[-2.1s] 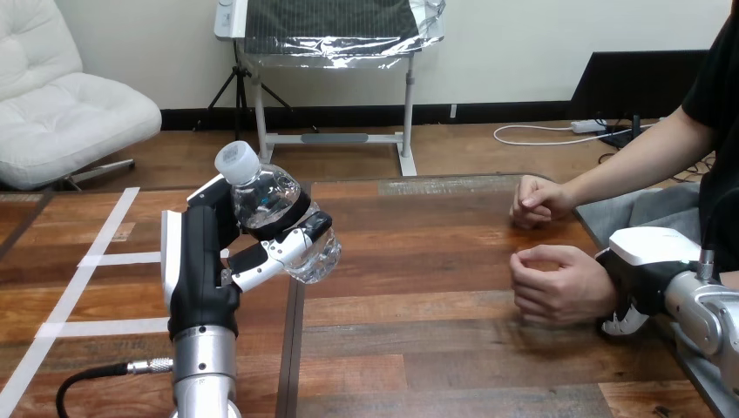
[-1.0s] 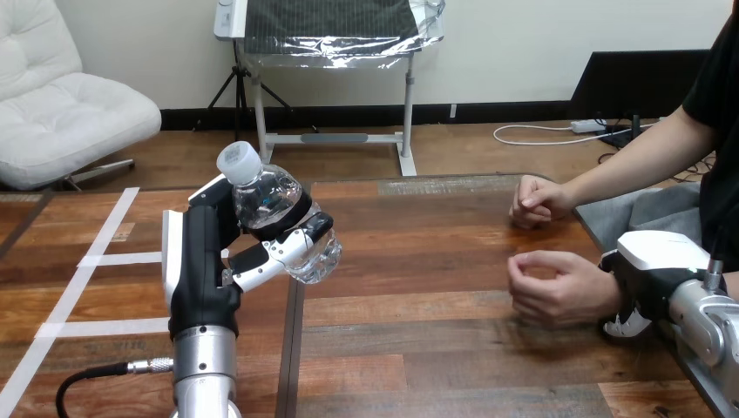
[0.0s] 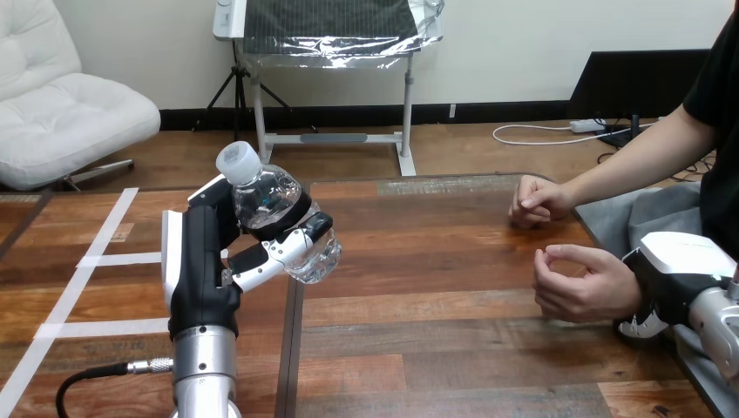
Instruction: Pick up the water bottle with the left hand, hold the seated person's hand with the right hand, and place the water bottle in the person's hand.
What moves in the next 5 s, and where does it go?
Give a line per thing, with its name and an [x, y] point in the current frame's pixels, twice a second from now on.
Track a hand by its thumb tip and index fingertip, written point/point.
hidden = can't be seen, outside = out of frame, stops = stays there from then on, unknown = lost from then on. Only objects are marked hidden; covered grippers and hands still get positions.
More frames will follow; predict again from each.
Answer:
clear water bottle with black band: [282, 216] [282, 216] [279, 216] [282, 216] [284, 216] [294, 215] [306, 216] [323, 211] [345, 206] [367, 203] [385, 200]
left robot hand: [328, 219]/[262, 179] [327, 219]/[261, 179] [326, 219]/[260, 179] [327, 220]/[262, 178] [329, 221]/[264, 178] [338, 222]/[276, 176] [350, 225]/[289, 177] [367, 221]/[307, 171] [388, 218]/[329, 166] [409, 216]/[352, 161] [428, 215]/[372, 158]
right robot hand: [620, 329]/[621, 281] [622, 327]/[625, 279] [624, 324]/[628, 276] [621, 319]/[630, 268] [619, 313]/[633, 261] [613, 303]/[629, 247] [607, 290]/[626, 234] [599, 284]/[619, 226] [586, 272]/[607, 211] [572, 261]/[594, 196] [560, 252]/[583, 184]
person's left hand: [546, 251]/[538, 253] [551, 249]/[543, 252] [554, 246]/[545, 248] [557, 238]/[547, 240] [560, 230]/[550, 231] [561, 211]/[551, 215] [553, 202]/[545, 204] [540, 199]/[532, 202] [529, 185]/[518, 191] [512, 177]/[496, 193] [491, 176]/[471, 209]

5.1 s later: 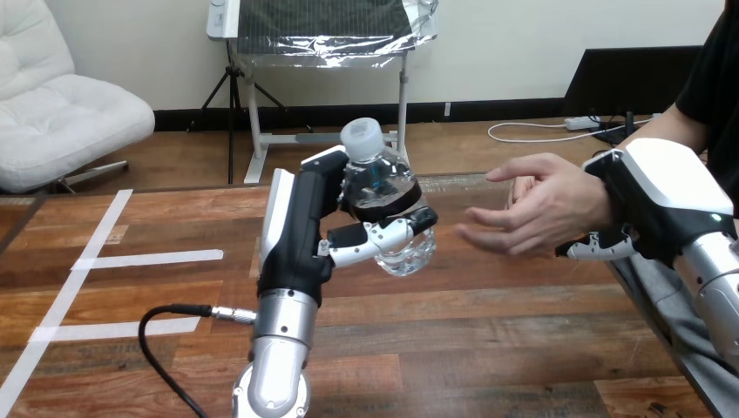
clear water bottle with black band: [389, 200] [403, 196] [420, 184] [438, 168] [449, 160] [459, 161] [470, 161] [480, 160] stops
left robot hand: [432, 215]/[376, 157] [446, 214]/[391, 154] [466, 203]/[410, 140] [487, 190]/[429, 126] [498, 186]/[440, 122] [507, 187]/[449, 124] [519, 189]/[461, 123] [529, 189]/[470, 122] [532, 188]/[473, 121] stops
right robot hand: [558, 251]/[581, 181] [550, 246]/[569, 174] [538, 246]/[555, 171] [528, 249]/[542, 171] [527, 249]/[538, 170] [526, 249]/[536, 169] [526, 251]/[537, 171] stops
person's left hand: [487, 176]/[466, 212] [468, 176]/[456, 229] [460, 180]/[440, 239] [463, 174]/[428, 238] [466, 169]/[428, 229] [471, 170]/[436, 229] [479, 170]/[446, 229] [485, 171]/[454, 229] stops

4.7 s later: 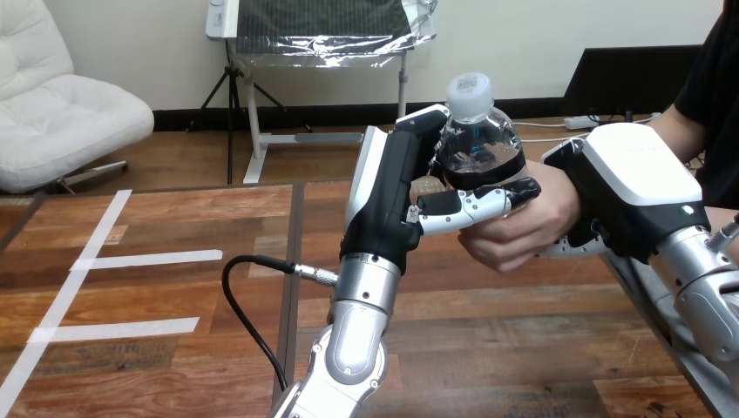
clear water bottle with black band: [485, 158] [485, 158] [485, 158] [485, 158] [488, 157] [493, 149] [499, 139] [495, 157] [491, 171] [486, 185] [482, 195]
left robot hand: [536, 187]/[476, 120] [536, 187]/[476, 120] [536, 187]/[476, 120] [537, 187]/[476, 120] [539, 186]/[479, 117] [543, 181]/[484, 106] [557, 166]/[494, 69] [576, 161]/[494, 31] [556, 177]/[473, 55] [533, 192]/[450, 75] [505, 197]/[418, 80]
right robot hand: [529, 252]/[543, 171] [529, 252]/[543, 171] [530, 252]/[543, 171] [531, 252]/[544, 171] [534, 250]/[547, 169] [538, 242]/[552, 161] [538, 239]/[551, 150] [535, 259]/[537, 148] [531, 269]/[528, 139] [528, 278]/[521, 133] [529, 283]/[524, 140]
person's left hand: [491, 170]/[460, 229] [491, 170]/[460, 229] [491, 170]/[460, 229] [492, 170]/[461, 229] [494, 169]/[462, 228] [499, 159]/[465, 221] [505, 152]/[469, 212] [501, 171]/[465, 223] [498, 179]/[466, 233] [494, 188]/[465, 242] [487, 197]/[461, 248]

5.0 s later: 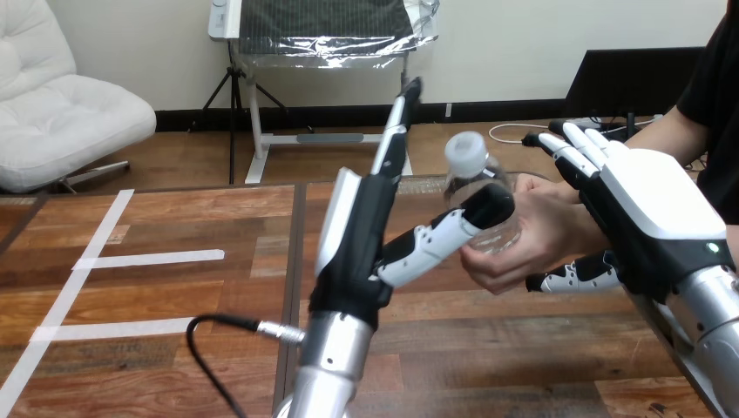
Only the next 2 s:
left robot hand: [505, 197]/[418, 80] [450, 182]/[408, 98] [394, 183]/[371, 107] [338, 184]/[335, 115] [305, 185]/[313, 120]
right robot hand: [529, 283]/[524, 140] [524, 268]/[532, 139] [528, 225]/[532, 119] [532, 183]/[531, 99] [535, 157]/[531, 88]

